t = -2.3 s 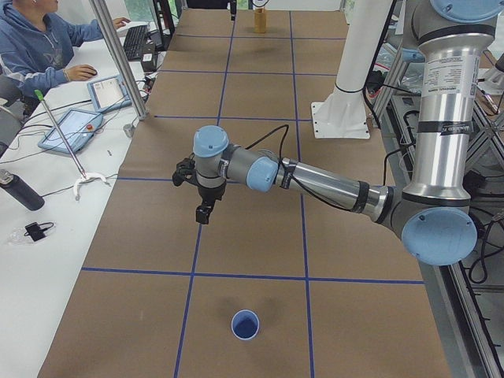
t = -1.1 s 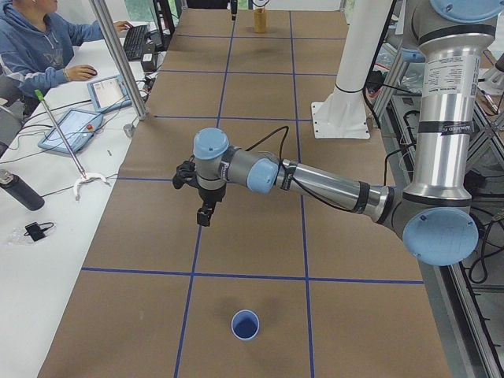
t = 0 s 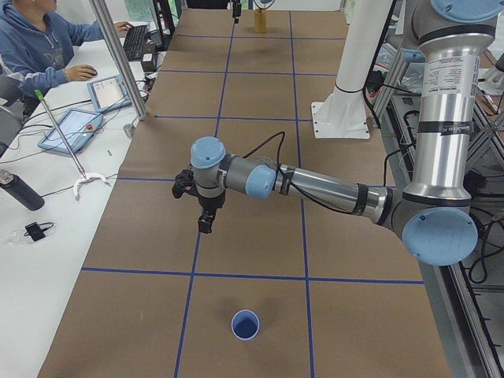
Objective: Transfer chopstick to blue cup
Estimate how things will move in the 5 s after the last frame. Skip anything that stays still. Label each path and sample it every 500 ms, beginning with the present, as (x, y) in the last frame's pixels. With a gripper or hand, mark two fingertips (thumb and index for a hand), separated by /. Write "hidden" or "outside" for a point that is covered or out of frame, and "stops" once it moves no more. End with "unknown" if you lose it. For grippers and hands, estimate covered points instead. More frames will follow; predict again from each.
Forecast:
blue cup: (245, 325) (245, 325) (245, 325) (245, 325) (245, 325) (245, 325) (245, 325) (245, 325) (244, 324) (243, 323) (240, 315)
hand on the right: (127, 29)/(133, 26) (127, 29)/(133, 26) (127, 29)/(133, 26) (106, 22)/(109, 19) (76, 12)/(75, 9) (52, 4)/(48, 0) (61, 6)/(60, 1) (63, 8)/(65, 3) (74, 13)/(78, 8) (86, 18)/(91, 13) (90, 21)/(96, 17)
robot's left gripper: (208, 230)/(218, 208) (212, 253)/(224, 230) (222, 301)/(234, 274) (231, 326)/(237, 296) (233, 328)/(237, 297) (241, 322)/(243, 291) (247, 321)/(248, 290) (249, 319)/(250, 289) (250, 323)/(251, 293) (244, 314)/(245, 300) (241, 306)/(241, 304)
robot's right gripper: (235, 23)/(233, 17) (236, 24)/(235, 19) (236, 27)/(236, 22) (237, 30)/(237, 25) (237, 31)/(237, 27) (237, 33)/(237, 28) stops

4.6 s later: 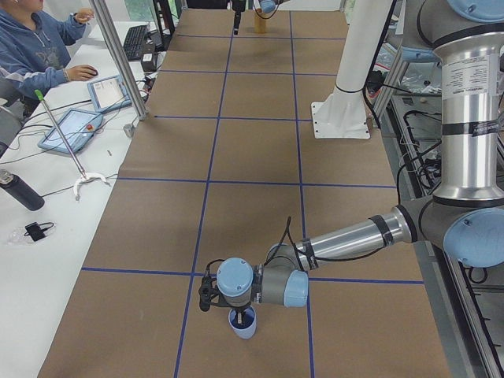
blue cup: (243, 323) (240, 314) (233, 269) (223, 197) (227, 148) (232, 119) (236, 110) stops
hand on the right: (87, 19)/(93, 13) (91, 22)/(96, 18) (105, 27)/(112, 23) (128, 33)/(137, 30) (132, 34)/(141, 30) (132, 34)/(141, 29) (132, 33)/(140, 28) (127, 38)/(134, 35) (125, 43)/(131, 42) (122, 45)/(128, 45) (114, 46)/(120, 47)
robot's left gripper: (243, 312)/(243, 301) (241, 306)/(241, 303) (235, 270)/(235, 269) (225, 201)/(225, 200) (225, 128)/(225, 127) (229, 99)/(229, 98) (233, 98)/(233, 97) (238, 99)/(238, 96) (233, 96)/(231, 84) (227, 104)/(226, 90) (226, 108)/(225, 93)
robot's right gripper: (235, 34)/(236, 28) (236, 37)/(236, 31) (235, 37)/(236, 31) (235, 37)/(236, 31) (234, 35)/(235, 29) (233, 33)/(234, 27) (233, 33)/(234, 27) (233, 33)/(234, 27) (236, 22)/(238, 16) (250, 4)/outside (264, 1)/outside

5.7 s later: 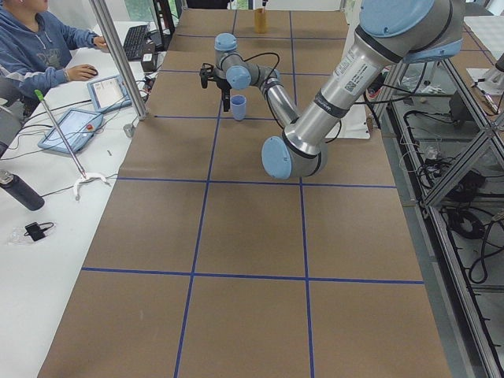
pink chopstick: hidden (261, 16) (257, 15) (252, 15) (246, 14) (236, 12) (230, 28) (227, 56) (230, 69) (234, 73) (239, 75)
tan bamboo cup: (260, 20) (259, 21) (256, 22) (252, 22) stops
robot's left gripper: (226, 112)/(225, 97) (226, 112)/(225, 97) (226, 111)/(225, 97) (227, 112)/(226, 97) (227, 113)/(226, 98) (223, 122)/(223, 106) (217, 139)/(219, 121) (216, 145)/(219, 128) stops
robot's right gripper: (263, 4)/outside (264, 4)/(265, 3) (264, 2)/(264, 1) outside outside outside (231, 9)/(232, 9) (229, 42)/(229, 42) (231, 56)/(232, 56) (239, 56)/(240, 56) (241, 57)/(242, 57)

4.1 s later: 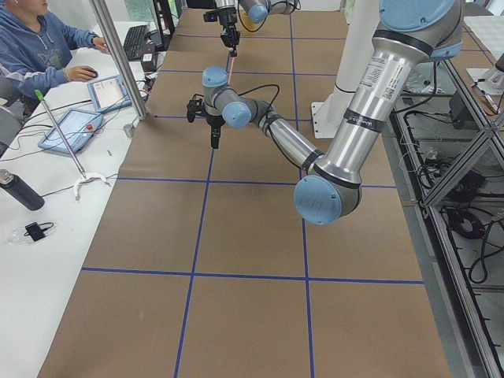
pink chopstick: (231, 72) (236, 73) (239, 78) (239, 87) (239, 94) stops
hand on the left: (87, 70)/(97, 72) (86, 70)/(96, 72) (78, 62)/(87, 63) (49, 32)/(58, 31) (29, 17)/(37, 15) (29, 38)/(35, 38) (30, 59)/(34, 61) (28, 73)/(32, 77) (26, 86)/(31, 91) (24, 98)/(30, 104) (27, 97)/(33, 105)
hand on the right: (102, 47)/(109, 51) (102, 47)/(109, 51) (102, 47)/(109, 51) (102, 48)/(109, 52) (95, 51)/(101, 54) (72, 57)/(76, 63) (50, 64)/(51, 72) outside outside outside outside
robot's left gripper: (216, 148)/(218, 131) (216, 148)/(218, 131) (216, 147)/(219, 130) (216, 148)/(219, 131) (216, 148)/(218, 131) (211, 151)/(215, 134) (202, 167)/(210, 149) (199, 192)/(209, 172) stops
robot's right gripper: (234, 57)/(234, 57) (240, 56)/(241, 56) (242, 59)/(243, 58) (241, 62)/(243, 62) (236, 61)/(242, 59) (219, 40)/(227, 38) (222, 30)/(226, 24) (226, 24)/(225, 16) (226, 19)/(224, 12) (228, 22)/(226, 15) (229, 23)/(227, 16)

